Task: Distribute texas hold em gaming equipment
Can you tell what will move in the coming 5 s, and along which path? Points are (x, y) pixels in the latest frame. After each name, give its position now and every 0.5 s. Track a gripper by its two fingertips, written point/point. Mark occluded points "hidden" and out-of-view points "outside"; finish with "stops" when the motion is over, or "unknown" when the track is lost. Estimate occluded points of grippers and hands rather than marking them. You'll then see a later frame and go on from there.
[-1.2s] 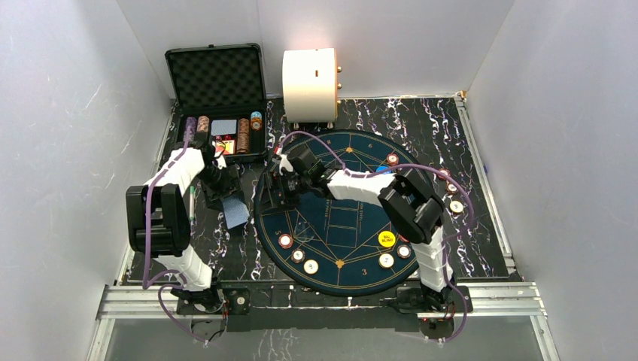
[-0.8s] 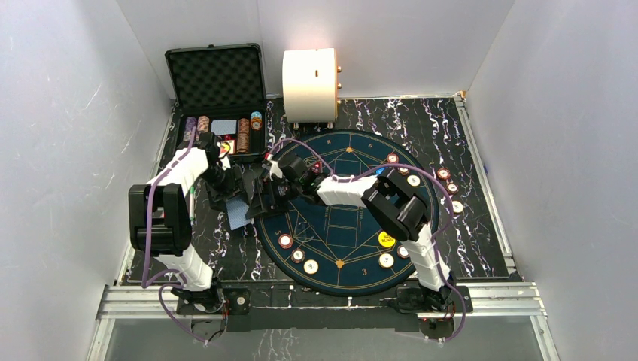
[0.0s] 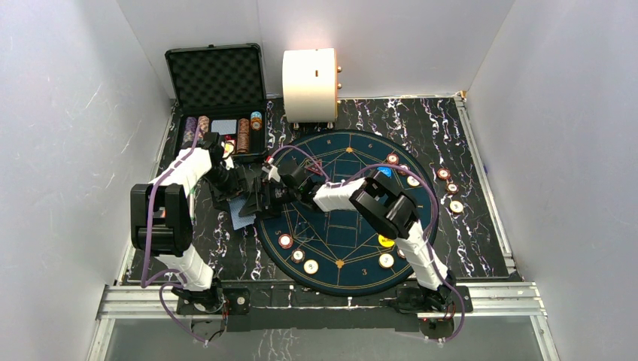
blue-backed deck of playing cards: (241, 211) (244, 211) (246, 211) (264, 207) (308, 203) (321, 218) (322, 225) (320, 224) (310, 192) (309, 177) (313, 179)
left gripper: (228, 207)/(246, 200) (230, 207)/(247, 199) (231, 206)/(248, 198) (243, 200)/(255, 192) (283, 198)/(285, 193) (308, 221)/(310, 217) (313, 228)/(316, 224) (313, 225)/(317, 221) (304, 196)/(307, 192) (303, 180)/(306, 177) (301, 183)/(305, 178)
right gripper: (242, 217)/(239, 212) (246, 219)/(243, 214) (249, 220)/(247, 215) (267, 216)/(265, 212) (314, 215)/(312, 211) (328, 230)/(325, 226) (328, 234)/(325, 230) (327, 231)/(325, 227) (328, 202)/(328, 195) (313, 184)/(311, 180) (314, 185)/(311, 181)

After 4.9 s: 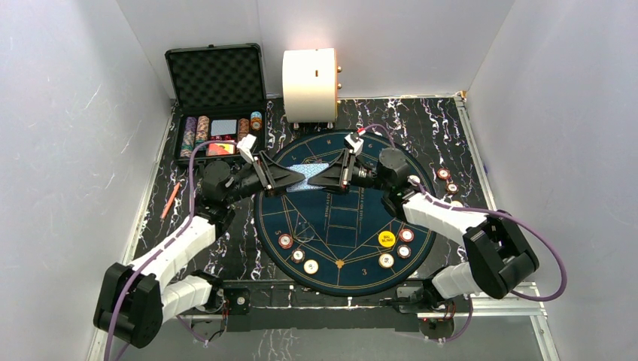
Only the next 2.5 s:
blue-backed deck of playing cards: (309, 178) (330, 184) (333, 197) stops
left gripper: (302, 180)/(305, 177) (293, 193)/(302, 183) (312, 220)/(333, 201) (313, 225)/(337, 202) stops
right gripper: (310, 184)/(307, 180) (332, 189)/(329, 185) (331, 206)/(327, 199) stops

